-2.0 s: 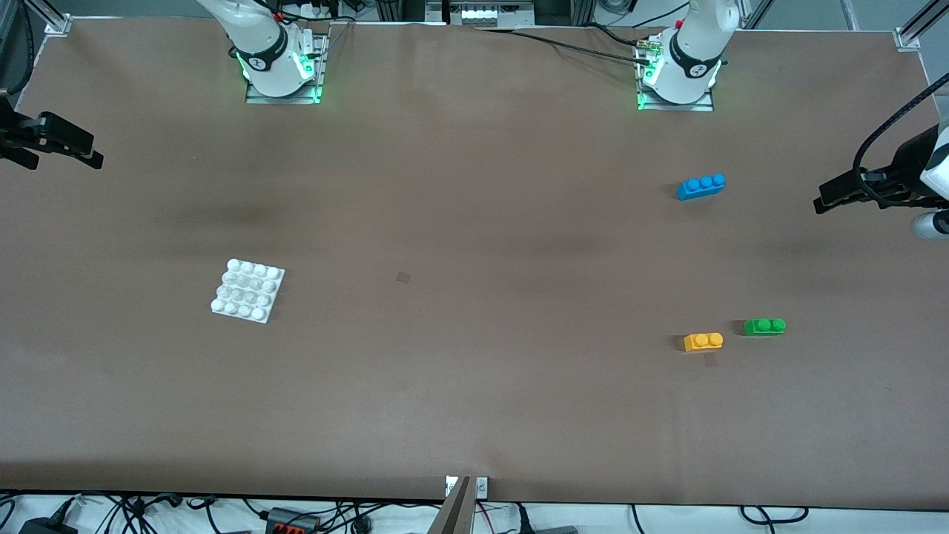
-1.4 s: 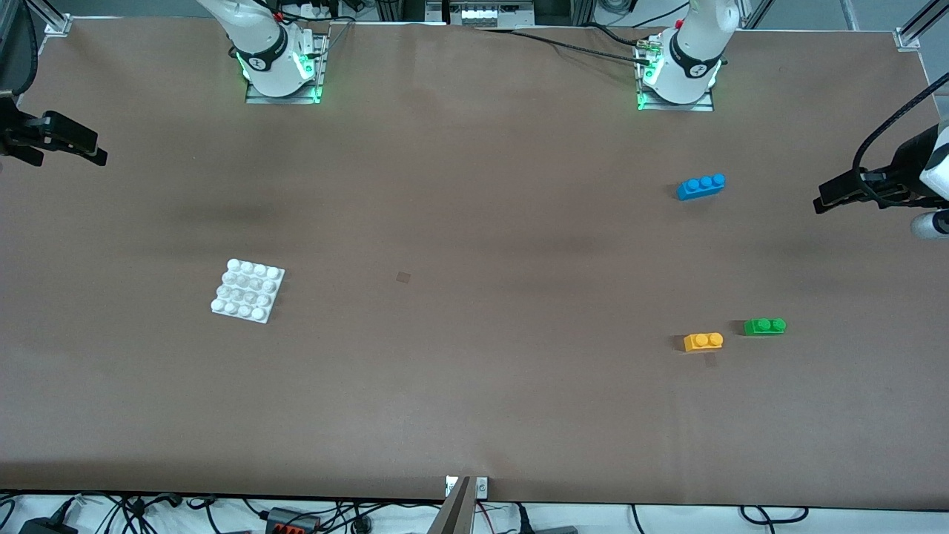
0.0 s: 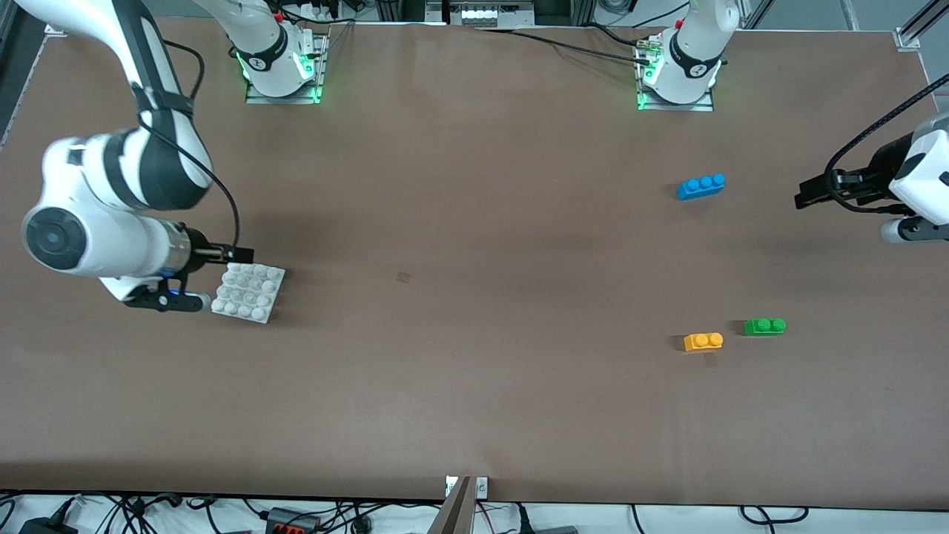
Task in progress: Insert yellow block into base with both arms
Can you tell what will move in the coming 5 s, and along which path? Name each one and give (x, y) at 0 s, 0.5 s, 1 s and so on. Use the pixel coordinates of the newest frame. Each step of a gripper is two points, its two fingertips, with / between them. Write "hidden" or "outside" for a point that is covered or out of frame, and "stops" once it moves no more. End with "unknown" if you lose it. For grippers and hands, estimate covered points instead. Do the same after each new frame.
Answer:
robot's left gripper: (797, 203)/(853, 200) (792, 183)/(846, 180) (779, 179)/(831, 178) (750, 178)/(802, 180) (744, 196)/(795, 198) (739, 251)/(787, 250) (704, 253)/(749, 253) (685, 280)/(725, 281) (685, 299)/(724, 297) (700, 329)/(739, 327) (694, 339)/(733, 337)
robot's right gripper: (202, 253)/(247, 257) (238, 275)/(277, 286) (231, 277)/(267, 291) (215, 283)/(250, 297) (219, 287)/(241, 294) (214, 284)/(237, 291) (214, 281)/(237, 287) (215, 281)/(237, 287) (215, 280)/(236, 286) stops

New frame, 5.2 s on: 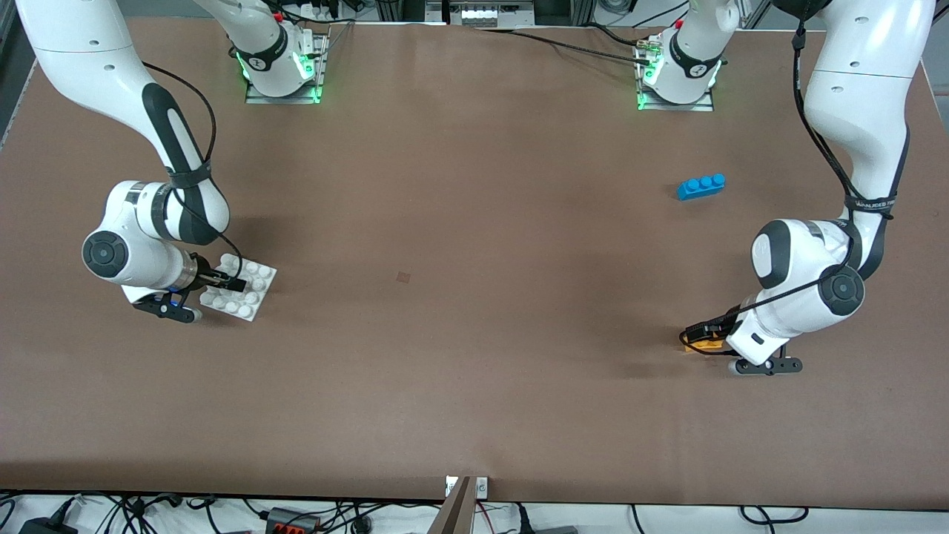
white studded base plate: (239, 288) (259, 286) (291, 284) (360, 283) (416, 284) (461, 280) (491, 274) stops
yellow block: (703, 343) (703, 343) (703, 343) (704, 343) (704, 344) (679, 333) (649, 317) (642, 313) hidden hidden hidden
robot's left gripper: (689, 340)/(727, 338) (682, 338)/(720, 337) (685, 339)/(724, 339) (687, 345)/(725, 345) (690, 348)/(718, 347) (659, 332)/(688, 333) (636, 319)/(665, 320) (621, 314)/(650, 315) (561, 290)/(590, 289) (500, 269)/(528, 270) (483, 268)/(511, 268)
robot's right gripper: (206, 275)/(236, 284) (211, 276)/(234, 283) (260, 278)/(285, 281) (332, 277)/(355, 279) (388, 280)/(410, 280) (435, 279)/(457, 278) (466, 273)/(488, 270) (435, 278)/(474, 273) (236, 257)/(289, 254) (64, 193)/(119, 191) (42, 168)/(97, 164)

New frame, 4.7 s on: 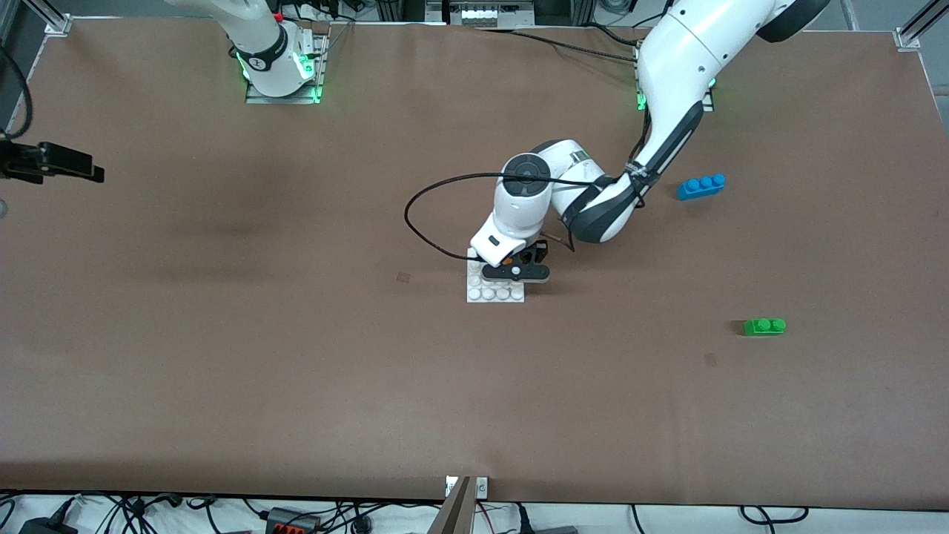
robot's left gripper: (492, 265)/(521, 265) (482, 269)/(510, 268) (482, 268)/(509, 267) (481, 268)/(508, 267) (481, 268)/(509, 266) (478, 264)/(510, 262) (492, 278)/(534, 274) (598, 300)/(644, 296) (702, 268)/(755, 268) (760, 206)/(820, 201) (747, 207)/(802, 204)
robot's right gripper: (47, 178)/(102, 176) (44, 170)/(99, 166) (31, 159)/(92, 154) (27, 165)/(88, 162) (43, 172)/(104, 166) (54, 174)/(115, 167) (55, 178)/(115, 171) (63, 191)/(122, 183) stops

